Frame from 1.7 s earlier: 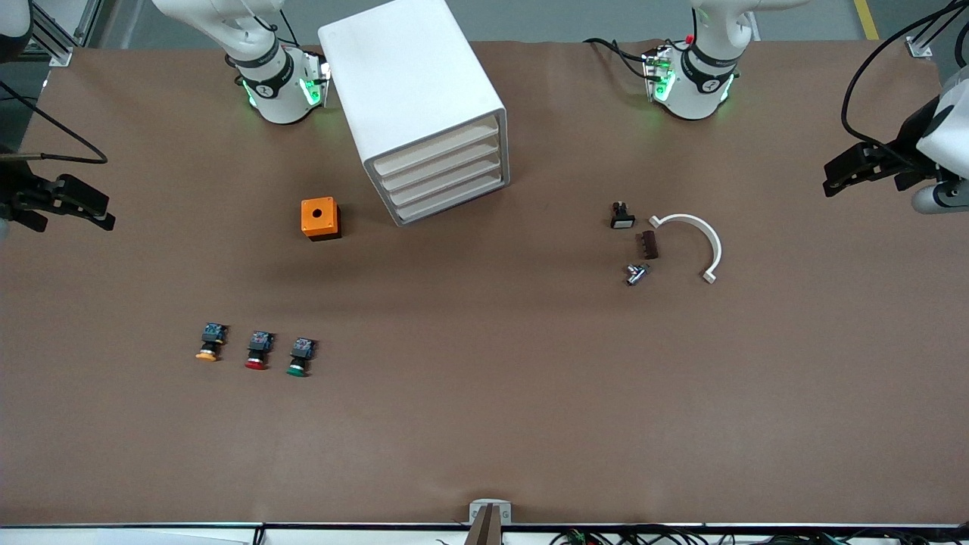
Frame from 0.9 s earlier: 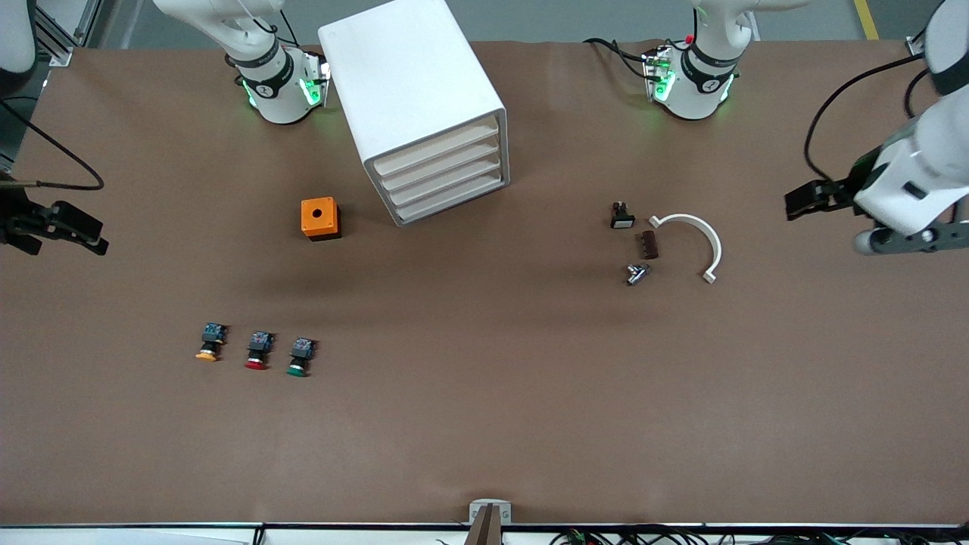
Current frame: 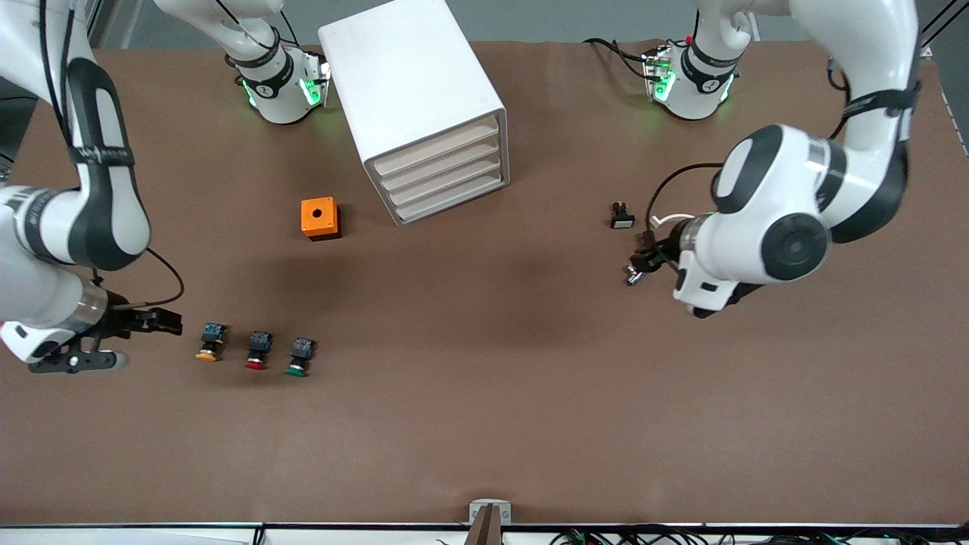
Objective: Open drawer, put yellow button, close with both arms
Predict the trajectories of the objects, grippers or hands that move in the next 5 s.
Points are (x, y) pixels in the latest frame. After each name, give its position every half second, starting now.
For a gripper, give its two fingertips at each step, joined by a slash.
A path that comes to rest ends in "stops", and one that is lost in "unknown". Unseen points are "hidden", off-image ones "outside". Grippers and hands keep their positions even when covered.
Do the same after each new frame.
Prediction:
yellow push button: (210, 341) (210, 341) (210, 341) (208, 335) (200, 312) (191, 289) (194, 256) (243, 225) (310, 202) (379, 197) (443, 200)
white drawer: (421, 115) (421, 115) (421, 115) (421, 115) (421, 115) (421, 115) (421, 115) (427, 128) (445, 159) (450, 170) (450, 173)
robot's left gripper: (642, 254)/(685, 230) (592, 259)/(625, 226) (572, 261)/(589, 219) (534, 238)/(541, 194) (493, 198)/(489, 163) (464, 173)/(459, 145) (451, 153)/(444, 132) (450, 152)/(449, 147) (472, 190)/(471, 185) (476, 210)/(475, 201) (499, 251)/(499, 215)
robot's right gripper: (127, 333)/(176, 330) (178, 332)/(218, 332) (190, 334)/(225, 334) (206, 336)/(222, 336) (190, 328)/(208, 328) (184, 282)/(202, 284) (192, 241)/(212, 247) (241, 209)/(261, 220) (313, 184)/(329, 200) (397, 168)/(410, 185) (449, 190)/(458, 207)

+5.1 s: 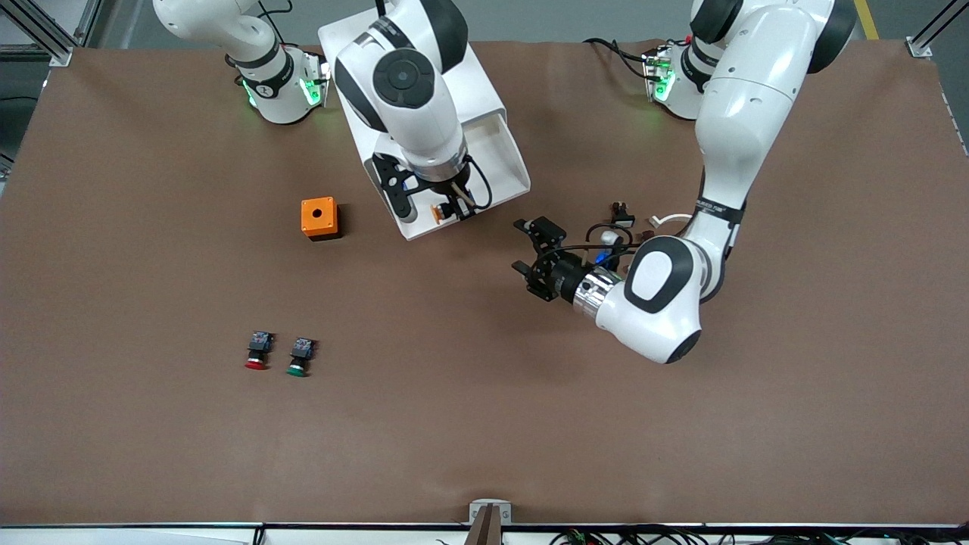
robot's left gripper: (514, 261)/(515, 223) (544, 277)/(549, 237) (565, 293)/(576, 249) (599, 291)/(631, 254) (608, 271)/(655, 249) (606, 266)/(656, 254) (586, 264)/(636, 255) (583, 268)/(632, 259) (543, 264)/(592, 259) (489, 248)/(536, 245) (461, 229)/(504, 221)
robot's right gripper: (457, 196)/(465, 213) (463, 195)/(471, 212) (461, 186)/(473, 212) (385, 192)/(407, 234) (271, 220)/(304, 257) (149, 250)/(195, 270) (63, 240)/(114, 250) (63, 216)/(113, 224) (80, 211)/(134, 216) stops

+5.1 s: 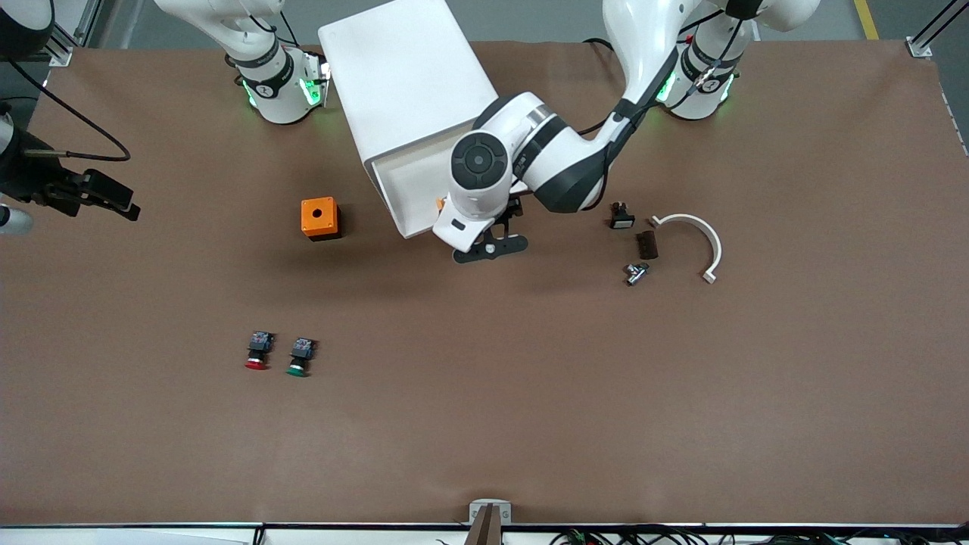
yellow push button: (459, 198) hidden hidden hidden (431, 145) stops
white drawer: (448, 170) (432, 138) (422, 118) stops
robot's left gripper: (458, 226)/(501, 217) (433, 196)/(474, 183) (423, 169)/(463, 157) (433, 172)/(473, 158) (504, 253)/(545, 229) (591, 298)/(634, 271) (670, 277)/(722, 253) (749, 250)/(807, 230) (781, 207)/(842, 194) (796, 169)/(856, 161) (792, 163)/(853, 157)

